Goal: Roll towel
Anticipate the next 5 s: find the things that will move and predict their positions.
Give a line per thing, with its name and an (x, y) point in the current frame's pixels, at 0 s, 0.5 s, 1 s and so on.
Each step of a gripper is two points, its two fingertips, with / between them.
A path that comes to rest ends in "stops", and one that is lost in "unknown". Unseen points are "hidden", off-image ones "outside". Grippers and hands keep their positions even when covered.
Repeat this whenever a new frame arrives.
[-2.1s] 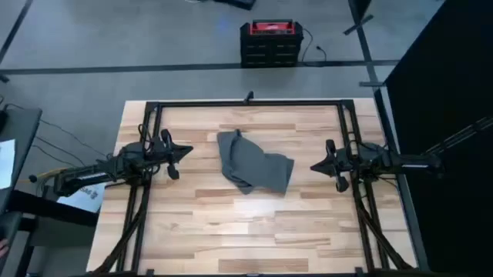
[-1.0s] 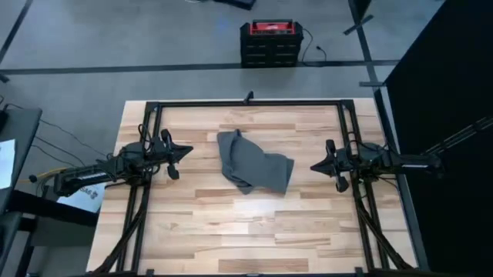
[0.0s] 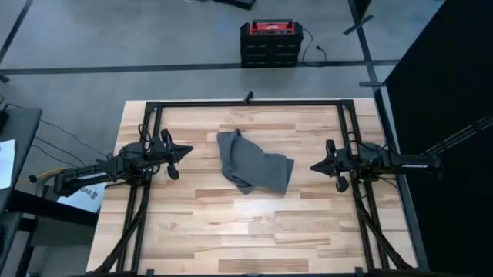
grey towel: (253, 164) (253, 164) (253, 164) (253, 164) (253, 164) (253, 164) (252, 163) (256, 161) (284, 160) (271, 141) (258, 126)
left gripper: (193, 147)/(193, 148) (193, 147)/(193, 148) (193, 147)/(193, 148) (193, 147)/(193, 148) (193, 147)/(193, 148) (193, 147)/(193, 148) (193, 146)/(193, 148) (192, 146)/(192, 147) (189, 149)/(189, 152) (201, 148)/(198, 159) (239, 161)/(241, 174)
right gripper: (310, 167)/(310, 168) (310, 167)/(310, 168) (302, 167)/(303, 169) (285, 170)/(287, 175) (282, 176)/(284, 187) (285, 174)/(285, 188) (278, 175)/(278, 179) (277, 160)/(277, 164) (286, 127)/(286, 130) (276, 97)/(275, 100) (268, 88)/(267, 91)

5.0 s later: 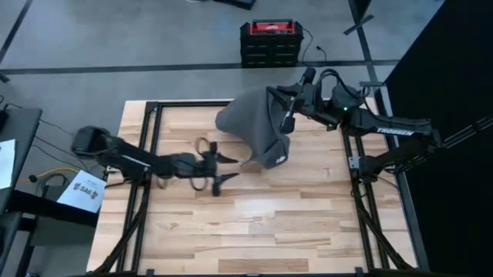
grey towel: (257, 125) (263, 131) (261, 137) (250, 150) (236, 155) (234, 160) (233, 154) (233, 148) (232, 148) (231, 148) (237, 156)
left gripper: (238, 161)/(240, 174) (255, 161)/(257, 172) (247, 158)/(248, 162) (209, 135)/(210, 138) (188, 114)/(189, 117) (194, 116)/(195, 118) (193, 105)/(194, 108) (192, 96)/(193, 98) (192, 100)/(194, 102) (192, 104)/(194, 107) (195, 120)/(195, 123)
right gripper: (268, 88)/(267, 91) (267, 93)/(267, 96) (269, 102)/(269, 105) (275, 131)/(275, 136) (276, 154)/(278, 166) (271, 156)/(274, 172) (251, 169)/(248, 179) (233, 180)/(225, 184) (234, 171)/(229, 175) (235, 162)/(234, 166) (250, 153)/(250, 158)

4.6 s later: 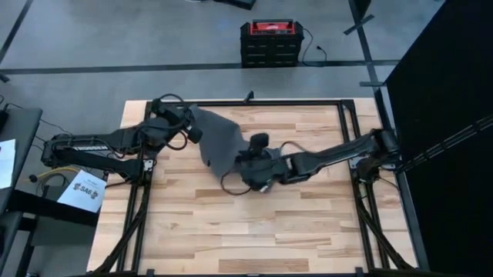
grey towel: (231, 148) (239, 158) (247, 169) (252, 170) (253, 157) (256, 153) (256, 156) (254, 156) (248, 157) (245, 157) (251, 165)
left gripper: (193, 105)/(194, 108) (196, 126)/(196, 129) (200, 146)/(198, 150) (202, 149)/(199, 153) (200, 125)/(198, 129) (202, 133)/(202, 137) (200, 151)/(201, 154) (193, 156)/(194, 159) (183, 160)/(185, 163) (179, 159)/(181, 162) (180, 156)/(183, 159)
right gripper: (235, 159)/(235, 163) (255, 151)/(255, 156) (275, 142)/(276, 150) (282, 127)/(283, 135) (270, 103)/(270, 108) (260, 103)/(260, 107) (262, 116)/(263, 121) (272, 123)/(273, 129) (280, 132)/(280, 144) (281, 159)/(279, 168) (289, 173)/(288, 180)

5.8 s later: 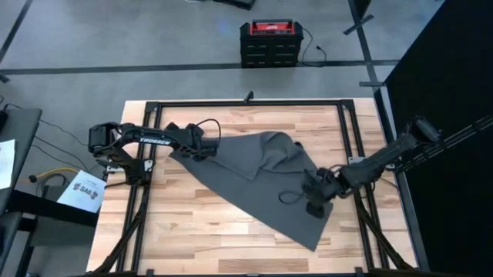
grey towel: (263, 180) (262, 180) (261, 180) (259, 180) (255, 180) (254, 178) (252, 177) (251, 177) stops
left gripper: (183, 151)/(186, 154) (198, 158)/(199, 162) (213, 166)/(213, 169) (233, 164)/(232, 177) (244, 162)/(242, 181) (246, 157)/(244, 178) (244, 155)/(243, 176) (242, 154)/(241, 173) (240, 152)/(240, 171) stops
right gripper: (307, 189)/(307, 192) (302, 185)/(302, 189) (298, 182)/(298, 185) (295, 182)/(295, 185) (294, 182)/(294, 185) stops

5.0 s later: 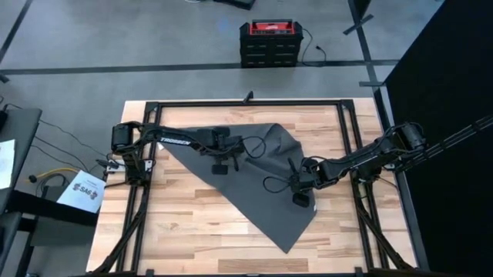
grey towel: (248, 175) (248, 175) (248, 175) (248, 175) (248, 175) (247, 175) (246, 174) (249, 182) (250, 189) (250, 196) (244, 189)
left gripper: (236, 152)/(236, 171) (233, 149)/(234, 168) (237, 149)/(239, 165) (242, 151)/(245, 163) (245, 154)/(247, 162) (247, 158)/(250, 161) (247, 155)/(250, 158) (240, 138)/(242, 141) (235, 133)/(237, 135) (230, 127)/(232, 130) (226, 147)/(227, 149)
right gripper: (291, 182)/(291, 185) (291, 182)/(291, 185) (291, 182)/(291, 185) (291, 182)/(291, 186) (290, 183)/(290, 186) (290, 183)/(290, 186) (290, 186)/(290, 189) (297, 195)/(297, 198) (301, 202)/(301, 205) (306, 209)/(306, 212) (300, 200)/(300, 203)

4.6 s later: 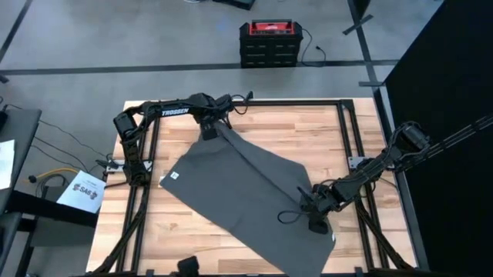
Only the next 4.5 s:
grey towel: (250, 197) (242, 187) (235, 179) (233, 178) (233, 178) (234, 178) (238, 172) (237, 171) (234, 174) (232, 176)
left gripper: (229, 126)/(231, 129) (226, 152)/(226, 154) (223, 172)/(221, 175) (220, 173)/(219, 175) (220, 173)/(219, 176) (221, 175)/(220, 177) (225, 175)/(224, 177) stops
right gripper: (307, 211)/(307, 214) (298, 197)/(298, 200) (294, 188)/(294, 191) (306, 199)/(305, 202) (308, 192)/(307, 195) (300, 188)/(300, 191) (282, 189)/(283, 194) (273, 191)/(275, 197) (280, 191)/(283, 196) (288, 191)/(290, 194)

